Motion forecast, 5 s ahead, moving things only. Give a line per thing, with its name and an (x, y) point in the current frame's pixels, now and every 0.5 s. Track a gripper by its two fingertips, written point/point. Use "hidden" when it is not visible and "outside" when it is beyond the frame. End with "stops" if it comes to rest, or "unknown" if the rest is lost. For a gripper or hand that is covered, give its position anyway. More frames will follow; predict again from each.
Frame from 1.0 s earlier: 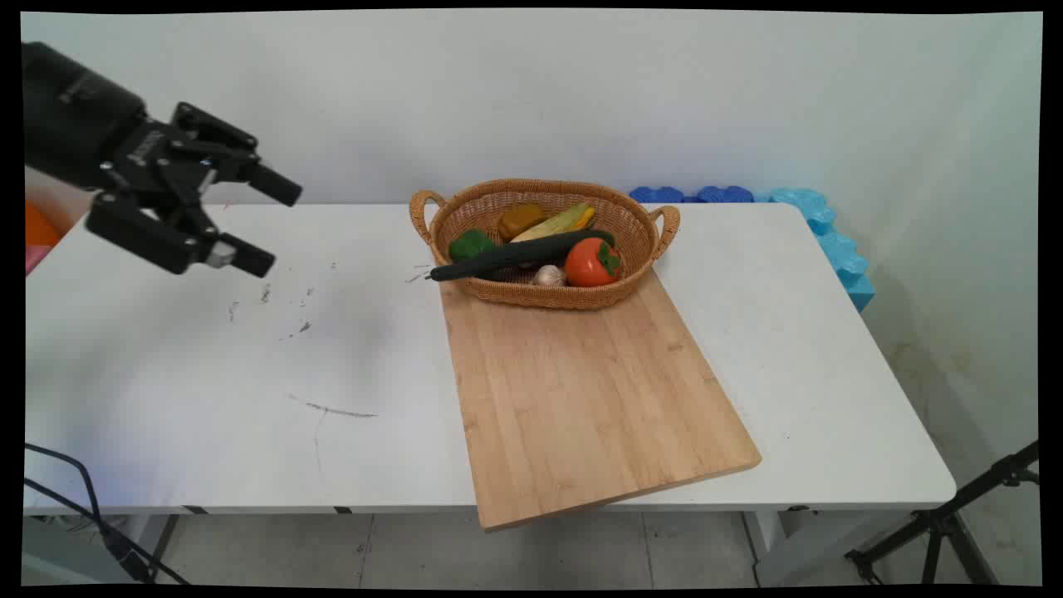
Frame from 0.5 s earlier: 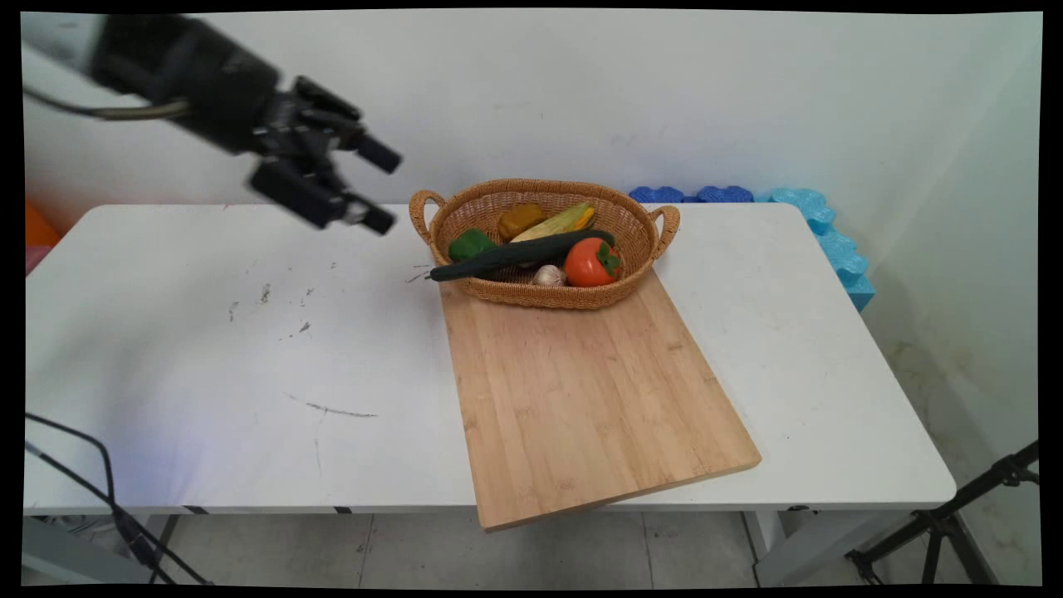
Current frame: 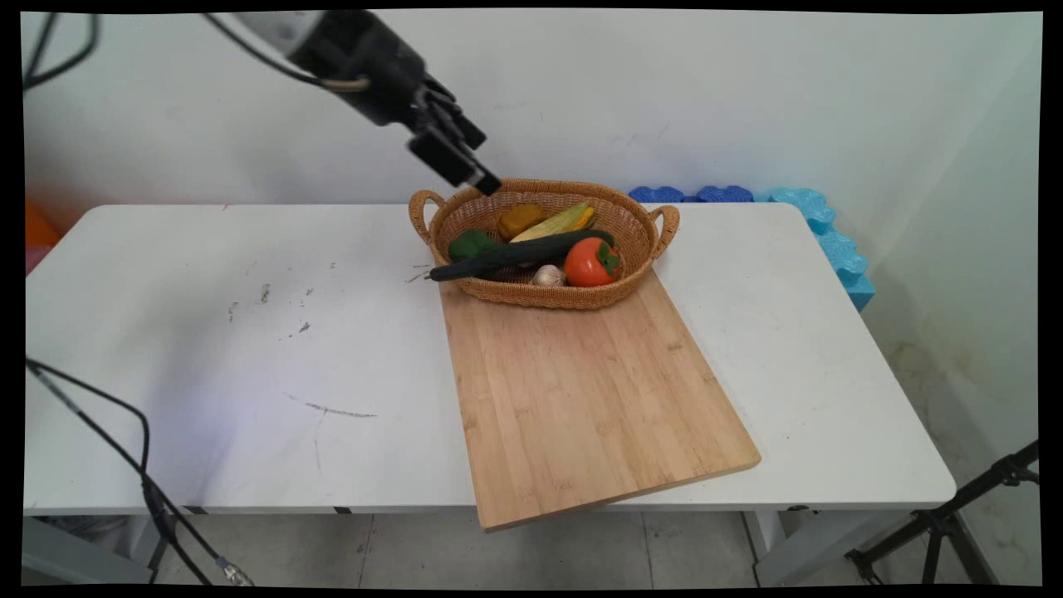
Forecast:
long dark green cucumber: (523, 252) (523, 252) (523, 252) (523, 252) (523, 252) (529, 247) (542, 217) (558, 205) (561, 269) (567, 331) (574, 372)
black two-finger gripper: (495, 189)/(482, 143) (535, 211)/(525, 191) (540, 230)/(530, 211) (542, 248)/(532, 228) (541, 259)/(533, 243) (544, 252)/(537, 237) (554, 222)/(547, 207) (569, 213)/(563, 197) (567, 276)/(562, 258) (569, 340)/(570, 322) (574, 383)/(579, 364)

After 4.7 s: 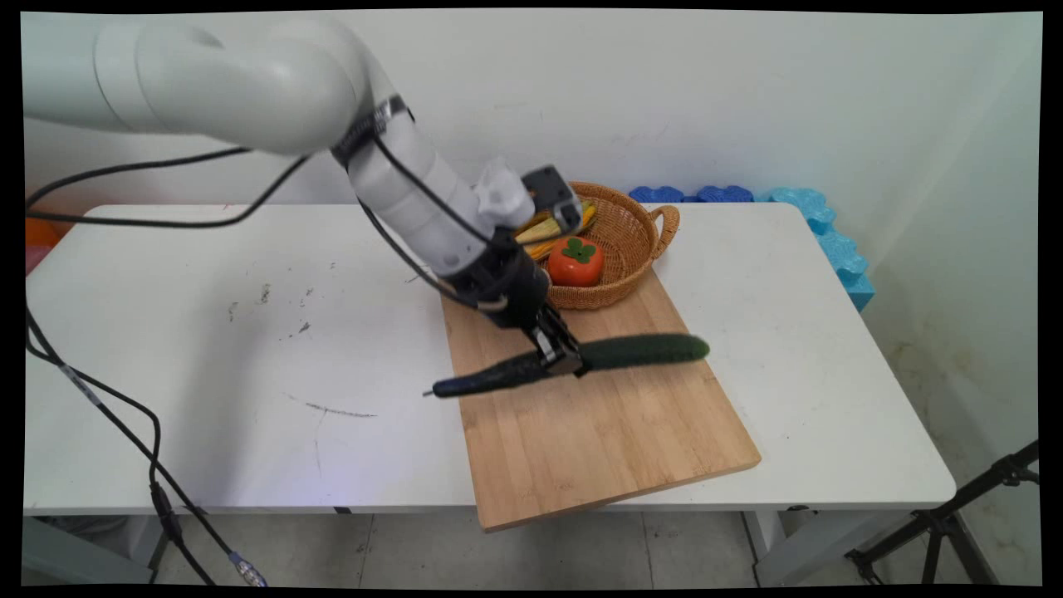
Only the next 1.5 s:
long dark green cucumber: (570, 360) (579, 381) (588, 402) (595, 419)
black two-finger gripper: (570, 370)/(575, 352) (579, 394)/(583, 374) (588, 417)/(591, 396) (595, 435)/(598, 414)

